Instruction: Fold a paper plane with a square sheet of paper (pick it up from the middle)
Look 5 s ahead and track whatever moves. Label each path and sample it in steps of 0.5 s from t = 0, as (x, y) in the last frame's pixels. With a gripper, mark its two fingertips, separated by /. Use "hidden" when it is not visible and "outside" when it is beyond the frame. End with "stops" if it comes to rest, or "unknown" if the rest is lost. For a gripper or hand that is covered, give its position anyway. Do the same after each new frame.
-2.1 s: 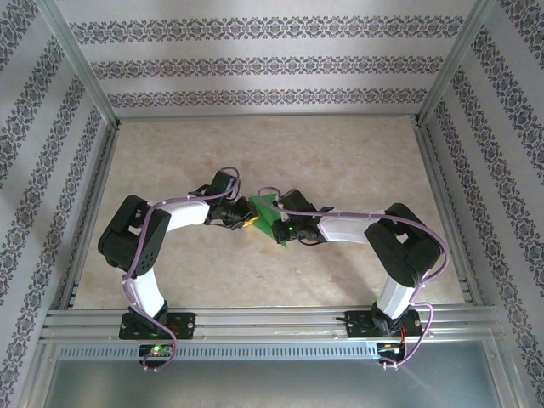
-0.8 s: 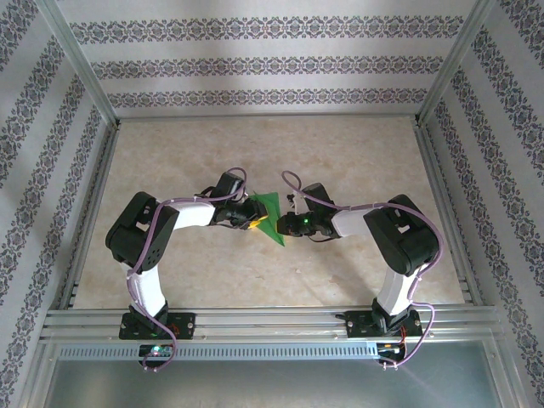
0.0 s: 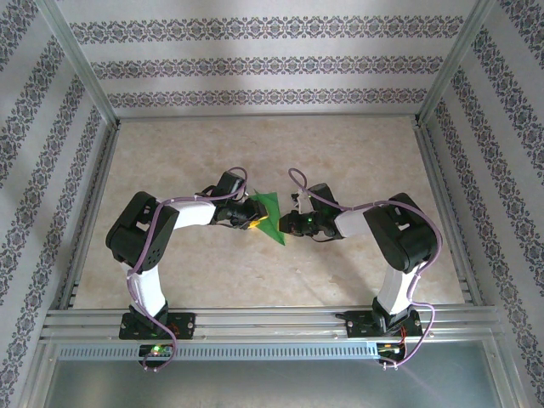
robot's left gripper: (260, 221)/(266, 217) (259, 221)/(264, 218) (262, 212)/(267, 210) (266, 216)/(271, 213) (263, 218)/(269, 215) (263, 218)/(270, 214) (262, 218)/(270, 214) (268, 205)/(272, 203) (272, 209)/(274, 208) stops

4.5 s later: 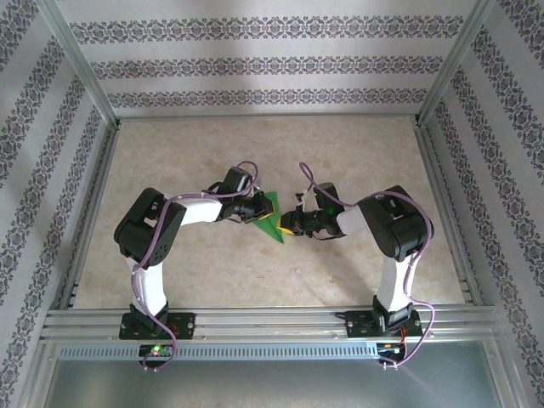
robot's right gripper: (278, 226)/(279, 227) (278, 226)/(279, 227) (278, 226)/(279, 227) (278, 227)/(279, 227) (278, 227)/(279, 228) (277, 227)/(279, 228) (277, 226)/(279, 227) (281, 229)/(283, 231) (281, 233)/(282, 234) (282, 233)/(284, 235) (282, 239)/(283, 240)

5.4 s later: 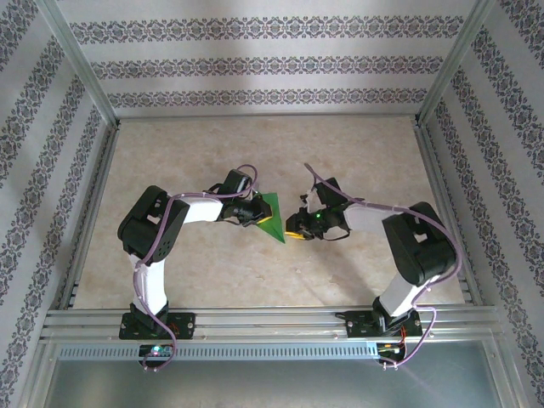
robot's right gripper: (285, 232)/(288, 234) (278, 235)/(280, 236) (277, 237)/(279, 238) (277, 238)/(279, 239) (279, 242)/(281, 243) (280, 243)/(281, 243) (275, 232)/(277, 232) (278, 236)/(279, 237) stops

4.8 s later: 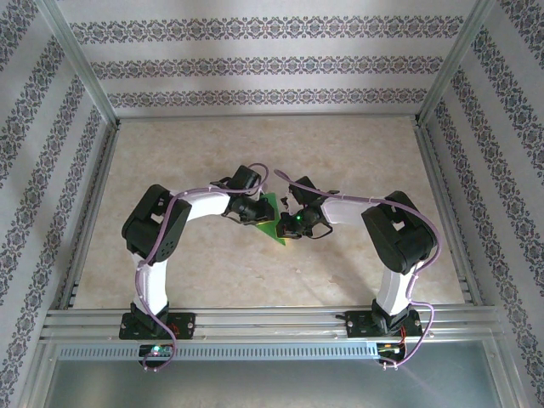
robot's left gripper: (269, 220)/(272, 219) (257, 207)/(261, 205) (240, 191)/(244, 189) (252, 192)/(254, 191) (266, 208)/(267, 207) (265, 208)/(266, 207) (265, 208)/(266, 208) (265, 208)/(266, 208) (265, 208)/(266, 208) (259, 198)/(268, 195) (254, 215)/(264, 207)
robot's right gripper: (280, 237)/(281, 237) (279, 233)/(280, 233) (279, 233)/(280, 233) (279, 234)/(280, 234) (280, 236)/(281, 236) (273, 222)/(273, 222) (272, 225)/(273, 225) (282, 241)/(282, 241) (289, 250)/(289, 250) (285, 222)/(292, 223) (277, 208)/(285, 209)

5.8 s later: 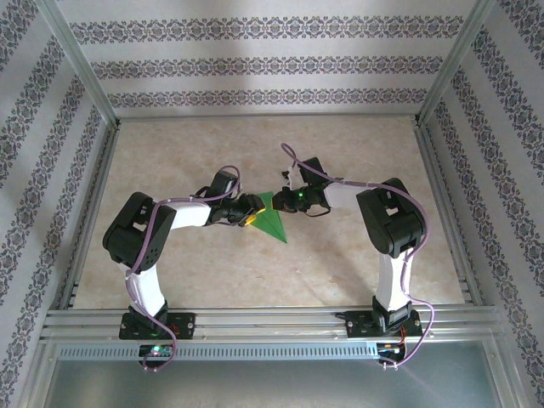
green folded paper: (266, 215) (264, 202) (261, 190) (263, 186) (258, 184) (226, 182) (232, 189) (245, 200) (246, 205) stops
robot's left gripper: (255, 216)/(263, 209) (253, 201)/(262, 191) (260, 183)/(264, 176) (263, 178)/(264, 177) (257, 176)/(258, 176) (228, 169)/(230, 169) (235, 191)/(235, 191) (241, 204)/(244, 207) (269, 208)/(280, 212) (242, 213)/(250, 214) (228, 213)/(232, 213)
robot's right gripper: (272, 206)/(273, 207) (272, 192)/(272, 192) (271, 175)/(271, 175) (271, 177)/(271, 177) (287, 169)/(294, 176) (316, 178)/(332, 184) (334, 183)/(350, 191) (335, 187)/(350, 195) (333, 188)/(348, 197) (328, 189)/(342, 199) (308, 194)/(325, 203)

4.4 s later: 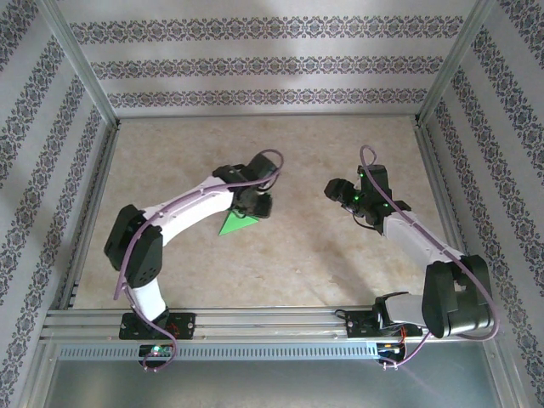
green folded paper: (246, 207) (245, 207) (244, 207) (247, 209) (256, 212) (263, 213) stops
robot's left gripper: (255, 209)/(265, 211) (228, 213)/(233, 213) (226, 215)/(229, 215) (228, 218)/(230, 218) (249, 221)/(250, 221) stops
robot's right gripper: (329, 189)/(343, 198) (312, 194)/(329, 204) (285, 199)/(300, 208) (264, 211)/(274, 219) (288, 211)/(296, 219) (283, 219)/(290, 227) (278, 218)/(283, 225) (275, 216)/(278, 220) (273, 216)/(277, 222) (273, 216)/(278, 224) (277, 220)/(277, 220)

